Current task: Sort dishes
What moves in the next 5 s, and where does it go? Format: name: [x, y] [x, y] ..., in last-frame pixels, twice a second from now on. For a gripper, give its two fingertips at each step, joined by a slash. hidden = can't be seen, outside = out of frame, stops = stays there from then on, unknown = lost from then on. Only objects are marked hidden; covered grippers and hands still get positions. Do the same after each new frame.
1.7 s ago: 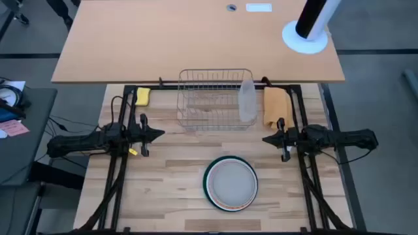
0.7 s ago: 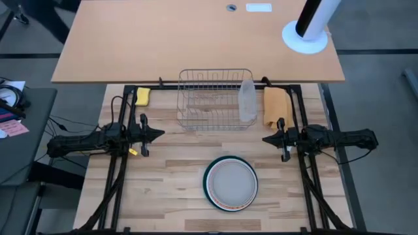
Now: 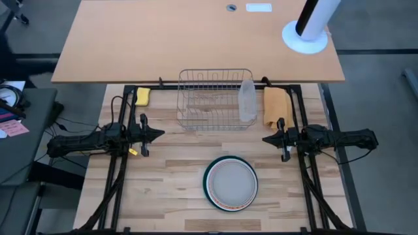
left gripper: [165, 132]/[165, 133] [165, 132]/[165, 133] [165, 132]/[165, 133] [165, 132]/[165, 133] [165, 132]/[165, 133] [164, 129]/[164, 130] [166, 131]/[166, 132] [169, 133]/[169, 134] [195, 175]/[194, 176] [210, 189]/[210, 190] [213, 185]/[212, 186]
right gripper: [263, 139]/[263, 140] [263, 139]/[263, 140] [263, 139]/[263, 140] [270, 130]/[270, 131] [281, 113]/[281, 114] [264, 128]/[264, 130] [254, 147]/[254, 148] [248, 163]/[248, 164] [248, 178]/[248, 180] [244, 180]/[245, 182] [246, 185]/[246, 187]

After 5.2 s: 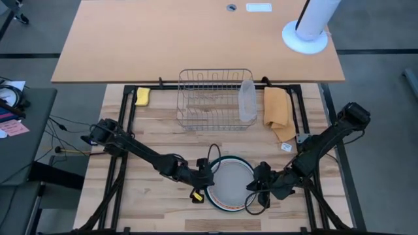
gray plate: [231, 183] [229, 183] [228, 183] [227, 183] [227, 183] [232, 177] [240, 168] [256, 137] [290, 139] [317, 128] [320, 125]
left gripper: [214, 183]/[214, 185] [214, 183]/[213, 184] [214, 183]/[213, 184] [214, 183]/[213, 184] [214, 183]/[213, 184] [211, 177]/[211, 179] [207, 168]/[208, 169] [194, 146]/[195, 147] [190, 139]/[190, 140] [196, 137]/[196, 139] [198, 138]/[198, 139]
right gripper: [246, 187]/[247, 189] [244, 183]/[244, 185] [243, 180]/[244, 184] [242, 184]/[246, 194] [240, 188]/[243, 199] [244, 186]/[245, 194] [252, 181]/[253, 185] [273, 151]/[271, 156] [301, 139]/[300, 143] [321, 136]/[320, 139] [323, 136]/[321, 139]

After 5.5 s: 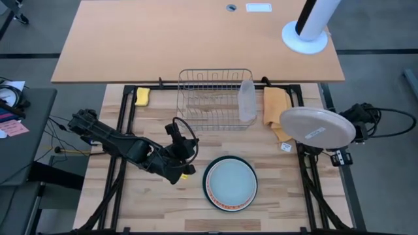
gray plate: [317, 127] [295, 128] [247, 120] [234, 125] [214, 126] [212, 126] [212, 124] [212, 121] [211, 118] [211, 115] [209, 111]
left gripper: [199, 138]/[199, 140] [199, 138]/[199, 140] [196, 132]/[197, 133] [193, 125]/[194, 127] [187, 119]/[187, 121] [183, 119]/[184, 120] [184, 113]/[188, 116] [188, 104]/[197, 111] [190, 101]/[197, 107] [192, 101]/[194, 103] [191, 97]/[193, 99]
right gripper: [320, 136]/[319, 140] [301, 139]/[300, 142] [257, 143]/[255, 148] [235, 145]/[234, 148] [217, 141]/[216, 142] [217, 140]/[215, 141] [216, 138]/[214, 139] [215, 136]/[213, 137] [214, 133]/[213, 134] [214, 130]/[212, 132] [215, 129]/[212, 131]

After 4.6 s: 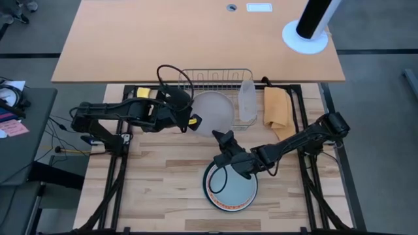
gray plate: [211, 114] [209, 110] [200, 91] [189, 78] [195, 76] [196, 75] [198, 77] [203, 87] [205, 96] [203, 100] [203, 103]
left gripper: [192, 101]/[194, 102] [191, 97]/[193, 99] [181, 81]/[183, 83] [173, 66]/[175, 68] [178, 64]/[180, 66] [182, 65]/[184, 67] [184, 66]/[186, 68] [185, 72]/[187, 74] [185, 79]/[187, 81] [183, 83]/[185, 85] [184, 84]/[185, 87]
right gripper: [214, 130]/[212, 131] [215, 129]/[212, 131] [216, 133]/[214, 137] [230, 139]/[228, 146] [252, 128]/[251, 139] [248, 123]/[248, 134] [246, 121]/[246, 131] [234, 123]/[234, 132] [222, 123]/[222, 131] [220, 116]/[221, 124] [220, 114]/[220, 121]

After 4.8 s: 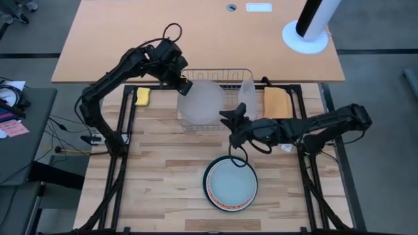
gray plate: [201, 102] [205, 104] [209, 106] [217, 101] [226, 90] [234, 83] [232, 88] [229, 95] [227, 98] [226, 100] [224, 100]
left gripper: [182, 86]/[184, 87] [187, 82]/[186, 87] [193, 78]/[188, 86] [195, 81]/[191, 89] [194, 88]/[193, 94] [193, 96]/[196, 99] [188, 98]/[191, 101] [179, 97]/[183, 100] [176, 97]/[179, 100] stops
right gripper: [219, 112]/[220, 120] [220, 116]/[221, 122] [221, 120]/[221, 123] [225, 115]/[226, 117] [233, 102]/[233, 104] [238, 92]/[238, 94] [233, 95]/[233, 96] [227, 100]/[227, 101] stops

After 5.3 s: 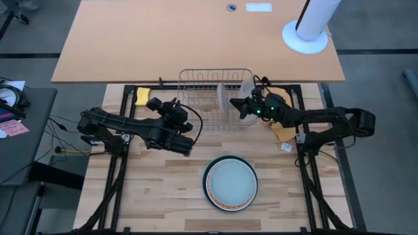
left gripper: [175, 97]/[179, 101] [176, 99]/[180, 102] [185, 109]/[188, 112] [199, 130]/[202, 132] [204, 146]/[205, 149] [209, 160]/[209, 162] [215, 170]/[214, 173] [216, 176]/[215, 178] [216, 179]/[216, 181] stops
right gripper: [230, 99]/[230, 101] [241, 100]/[240, 103] [251, 114]/[250, 117] [252, 136]/[251, 139] [250, 150]/[250, 154] [249, 160]/[250, 164] [251, 165]/[252, 168] stops

